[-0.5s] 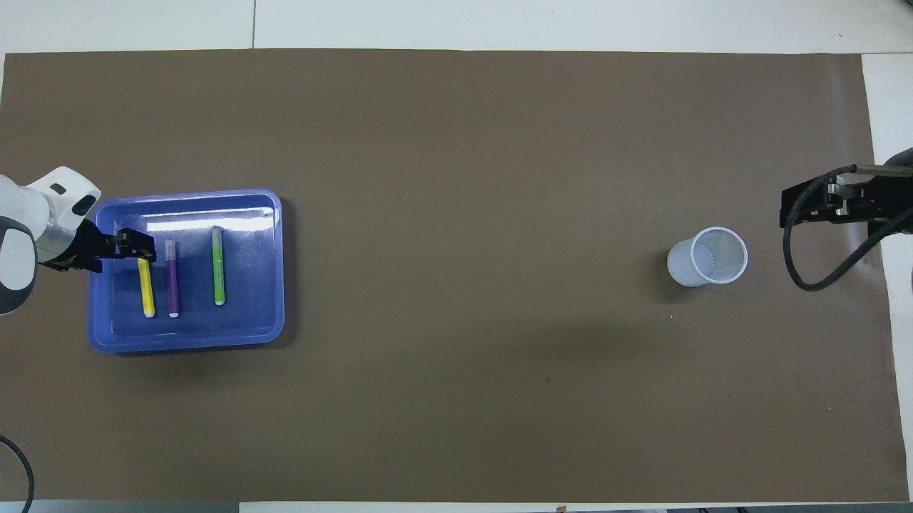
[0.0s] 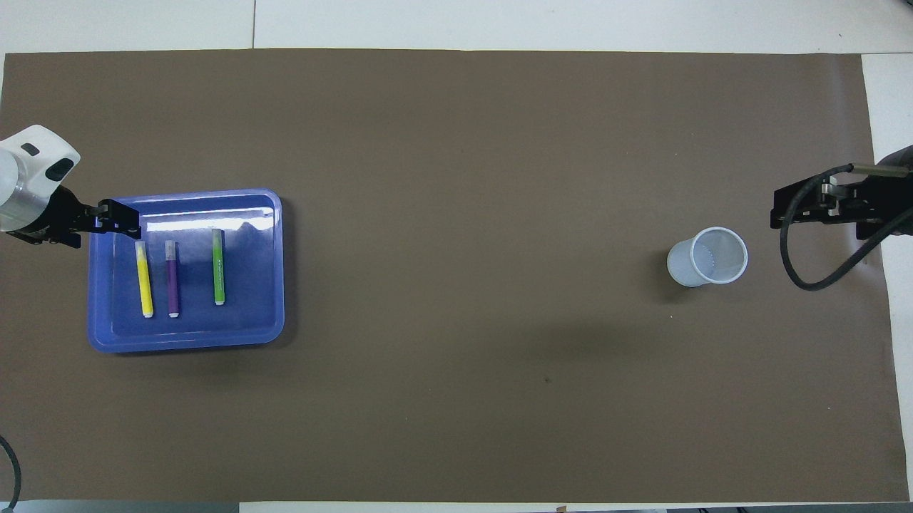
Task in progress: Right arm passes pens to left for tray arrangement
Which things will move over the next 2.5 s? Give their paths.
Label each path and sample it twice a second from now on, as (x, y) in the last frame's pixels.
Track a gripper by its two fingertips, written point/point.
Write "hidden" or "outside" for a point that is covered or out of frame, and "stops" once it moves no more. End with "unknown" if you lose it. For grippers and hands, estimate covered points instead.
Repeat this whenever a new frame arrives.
robot's left gripper: (133, 231)/(76, 240) (141, 235)/(78, 241) (155, 244)/(89, 256) (133, 266)/(56, 276) (130, 257)/(55, 270) (135, 257)/(60, 269)

